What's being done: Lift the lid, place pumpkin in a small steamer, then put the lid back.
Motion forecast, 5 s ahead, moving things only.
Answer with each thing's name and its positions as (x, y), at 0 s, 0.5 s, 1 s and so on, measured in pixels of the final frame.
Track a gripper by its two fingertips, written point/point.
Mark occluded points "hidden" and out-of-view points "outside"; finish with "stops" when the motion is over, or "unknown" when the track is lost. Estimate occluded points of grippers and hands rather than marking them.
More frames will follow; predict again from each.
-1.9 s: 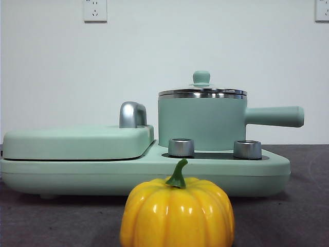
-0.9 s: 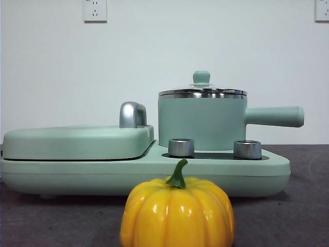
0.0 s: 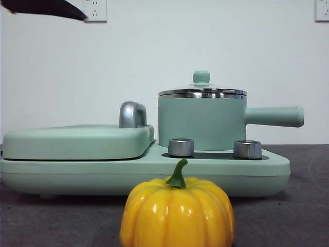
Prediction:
glass lid with green knob: (203, 87) (203, 87) (203, 87) (203, 87) (203, 87) (202, 87) (198, 69) (170, 43) (119, 13) (84, 1) (62, 24)
left gripper: (86, 19)/(118, 0) (139, 37)/(174, 16) (179, 58)/(216, 40) (192, 80)/(225, 71) (188, 84)/(218, 78) (195, 84)/(214, 82) (191, 61)/(210, 59) (163, 33)/(182, 30) (125, 11)/(143, 9) outside (61, 9)/(82, 8)
right gripper: outside outside outside outside outside outside outside outside (191, 22)/(252, 53) (137, 81)/(219, 113) (125, 142)/(210, 153)

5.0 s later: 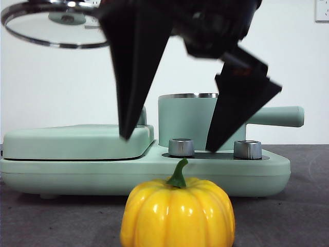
glass lid with green knob: (62, 24) (61, 30) stops
yellow toy pumpkin: (177, 216) (177, 216) (179, 206) (185, 116) (196, 70) (201, 85) (199, 108) (198, 116) hidden hidden hidden
left gripper: (61, 8)/(82, 7) (61, 16)/(84, 15) (61, 19)/(84, 18) (59, 20)/(82, 18) (59, 20)/(81, 19) (59, 20)/(81, 19) (59, 20)/(81, 19) (59, 20)/(81, 19) (59, 20)/(81, 19) (59, 20)/(81, 18) (61, 18)/(83, 17)
right gripper: (125, 139)/(210, 151) (117, 214)/(215, 200) (123, 225)/(219, 202) (143, 124)/(221, 116) (165, 74)/(223, 76) (177, 87)/(222, 90) (177, 110)/(218, 113) (176, 122)/(215, 125) (169, 103)/(210, 109) (171, 41)/(213, 53) outside

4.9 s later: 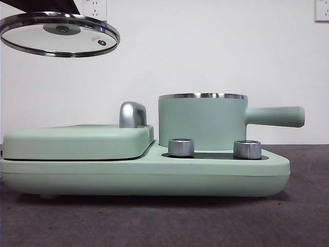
glass lid with green knob: (60, 34) (76, 25) (105, 21) (152, 36) (184, 63) (198, 76) (200, 80) (201, 86) stops
left gripper: (59, 20)/(82, 18) (73, 9)/(95, 7) (97, 6)/(118, 3) (140, 26)/(160, 20) (175, 55)/(195, 49) (190, 69)/(209, 66) (192, 74)/(211, 72) (194, 82)/(214, 80) (194, 84)/(221, 81) (168, 74)/(204, 64) (97, 35)/(136, 25)

